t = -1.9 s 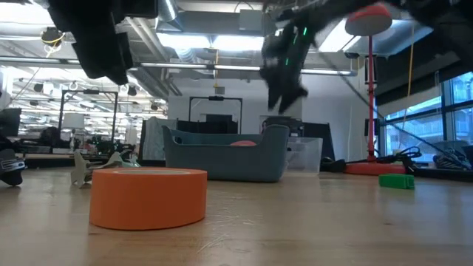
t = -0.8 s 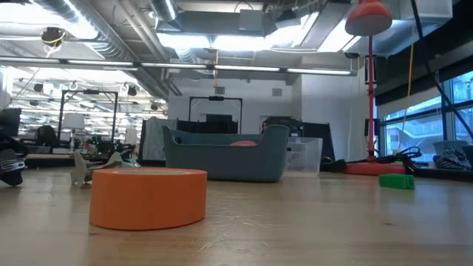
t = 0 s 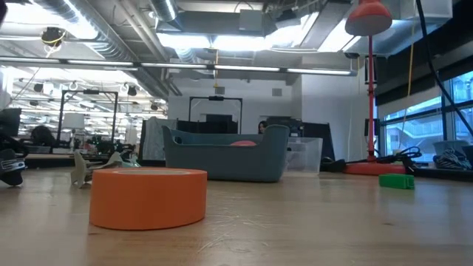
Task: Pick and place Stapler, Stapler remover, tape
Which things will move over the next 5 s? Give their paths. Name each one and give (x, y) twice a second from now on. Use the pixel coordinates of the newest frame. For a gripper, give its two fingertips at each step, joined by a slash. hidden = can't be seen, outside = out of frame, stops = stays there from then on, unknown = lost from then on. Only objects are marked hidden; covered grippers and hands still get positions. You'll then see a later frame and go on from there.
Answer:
green stapler: hidden hidden hidden (51, 56) (191, 78) hidden hidden hidden hidden hidden hidden
robot's left gripper: outside outside outside (81, 63)/(81, 53) (204, 86)/(205, 83) (230, 129)/(231, 128) (234, 158)/(236, 157) (233, 151)/(242, 149) (240, 57)/(246, 46) outside outside
robot's right gripper: outside outside outside outside outside/(329, 2) (323, 3)/(331, 9) (335, 7)/(342, 11) (343, 12)/(350, 14) stops

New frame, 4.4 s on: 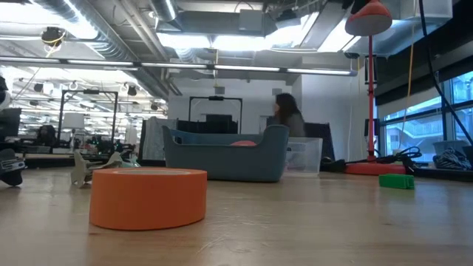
teal staple remover: (129, 163) (129, 163) (129, 163) (129, 163) (129, 163) (129, 163) (130, 163) (135, 161) (156, 132) (204, 41) (234, 4)
robot's left gripper: outside outside (133, 53)/(140, 31) (128, 106)/(115, 110) (131, 144)/(108, 147) (139, 157)/(116, 158) (136, 172)/(114, 173) (131, 173)/(124, 173) (159, 146)/(157, 146) (219, 28)/(219, 24) (255, 3)/outside
robot's right gripper: (344, 10)/(352, 14) (344, 9)/(352, 14) (344, 8)/(351, 14) (344, 8)/(351, 14) (344, 8)/(351, 14) (344, 8)/(351, 14) (345, 12)/(352, 17) (345, 13)/(353, 17) (345, 13)/(353, 17) (346, 11)/(354, 16) outside

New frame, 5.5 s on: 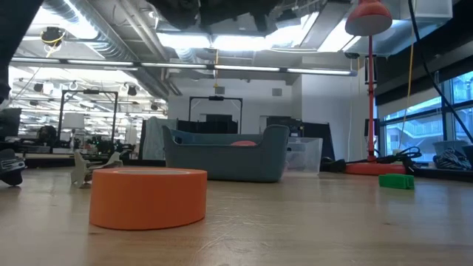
teal staple remover: hidden hidden hidden hidden hidden (308, 9) (301, 60) (297, 124) (295, 145) (293, 159) (292, 163)
robot's left gripper: outside outside outside outside outside (303, 14)/(303, 1) (283, 76)/(288, 59) (266, 73)/(272, 59) (265, 68)/(271, 54) (265, 68)/(271, 54) (246, 68)/(252, 56)
robot's right gripper: outside outside outside outside outside outside/(298, 2) (297, 46)/(298, 48) (286, 112)/(288, 114) (277, 144)/(279, 145) (275, 143)/(282, 147) (280, 115)/(288, 120)

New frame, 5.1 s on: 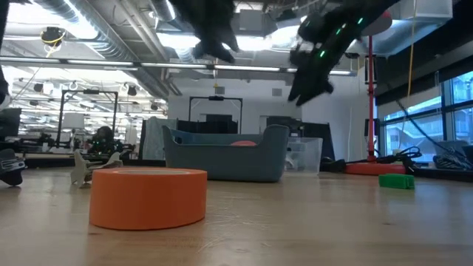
orange tape roll: (148, 199) (148, 199) (148, 199) (148, 199) (148, 199) (148, 199) (151, 199) (159, 199) (174, 201) (201, 196) (213, 161)
robot's left gripper: (235, 62)/(241, 52) (170, 48)/(173, 34) (115, 43)/(114, 19) (110, 54)/(87, 18) (112, 75)/(69, 42) (130, 112)/(79, 91) (148, 120)/(100, 107) (99, 173)/(26, 169) (131, 139)/(53, 138) (183, 202)/(118, 212) (181, 206)/(172, 207)
robot's right gripper: (287, 103)/(295, 107) (342, 67)/(350, 72) (366, 57)/(375, 64) (365, 55)/(373, 62) (361, 53)/(369, 61) (354, 50)/(362, 58) (354, 50)/(362, 58) (354, 50)/(362, 58) (354, 50)/(362, 58) (355, 51)/(363, 59) (364, 55)/(372, 62)

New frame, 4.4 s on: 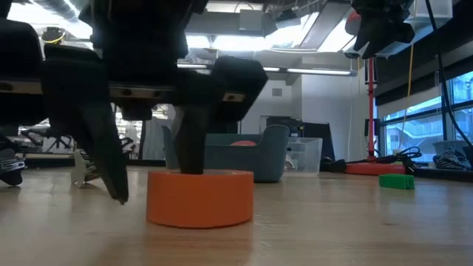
orange tape roll: (200, 199) (208, 186) (231, 58) (228, 74) (225, 90) (220, 109) (216, 129) (212, 150) (211, 154) stops
pink tape roll: (244, 152) (244, 152) (244, 152) (244, 152) (244, 152) (248, 153) (254, 153) (260, 154) stops
robot's left gripper: (185, 190)/(122, 200) (174, 218)/(163, 221) (233, 63)/(231, 62) (235, 110)/(235, 109) (232, 78)/(230, 76) (216, 141)/(215, 140) (210, 157)/(208, 156) (210, 148)/(202, 143) (162, 92)/(149, 72) (128, 100)/(105, 87) (162, 97)/(147, 90)
robot's right gripper: (355, 51)/(363, 59) (362, 54)/(370, 62) (367, 56)/(375, 63) (362, 54)/(370, 62) (362, 56)/(370, 62) (363, 56)/(371, 62) (363, 56)/(371, 62) (362, 56)/(370, 62) (367, 57)/(375, 63) (371, 49)/(379, 60) (384, 99)/(399, 109)

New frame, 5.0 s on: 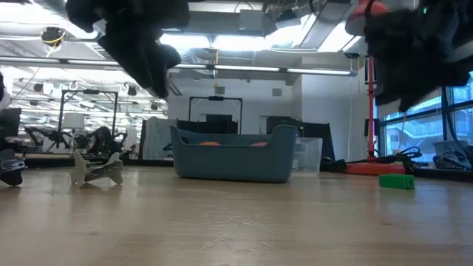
green stapler: (396, 181) (396, 181) (396, 181) (383, 160) (315, 55) hidden hidden hidden hidden hidden (230, 126)
robot's left gripper: (162, 97)/(147, 90) (166, 97)/(153, 89) (165, 97)/(153, 89) (166, 97)/(153, 90) (185, 88)/(175, 79) outside outside outside outside outside (244, 84)/(245, 82)
robot's right gripper: (384, 99)/(399, 109) (388, 155)/(401, 157) (388, 175)/(401, 176) (397, 186)/(402, 185) (329, 71)/(331, 75) outside outside outside outside outside (345, 28)/(357, 37)

